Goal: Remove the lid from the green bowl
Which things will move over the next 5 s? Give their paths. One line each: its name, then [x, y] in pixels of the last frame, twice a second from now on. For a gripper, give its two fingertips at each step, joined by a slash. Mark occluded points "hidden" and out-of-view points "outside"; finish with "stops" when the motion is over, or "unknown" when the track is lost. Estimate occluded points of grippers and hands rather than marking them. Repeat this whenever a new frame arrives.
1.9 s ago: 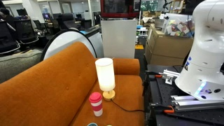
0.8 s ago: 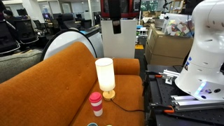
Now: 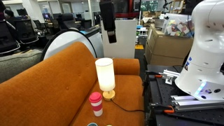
gripper: [111, 32]/[112, 41] [100, 49]/[99, 58] [101, 65]/[101, 75] [101, 65]/[101, 76] [107, 83]/[109, 94] [109, 88]/[112, 99] [108, 91]/[112, 102] [107, 103]/[112, 114] [105, 104]/[110, 116] [107, 109]/[112, 121] [110, 118]/outside

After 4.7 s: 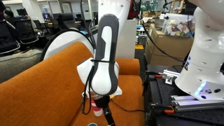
gripper: [108, 113]/[113, 124] [110, 119]/outside [110, 120]/outside [107, 122]/outside [107, 124]/outside [108, 125]/outside [106, 125]/outside [105, 125]/outside outside [106, 125]/outside [106, 125]/outside

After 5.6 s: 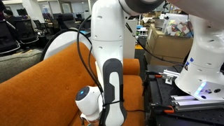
light green bowl lid: hidden hidden [108, 125] [109, 125] hidden hidden hidden [108, 125] [106, 125] [104, 125] [103, 125]
gripper: [106, 125]/outside outside [103, 124]/outside [103, 125]/outside outside outside outside outside outside outside outside

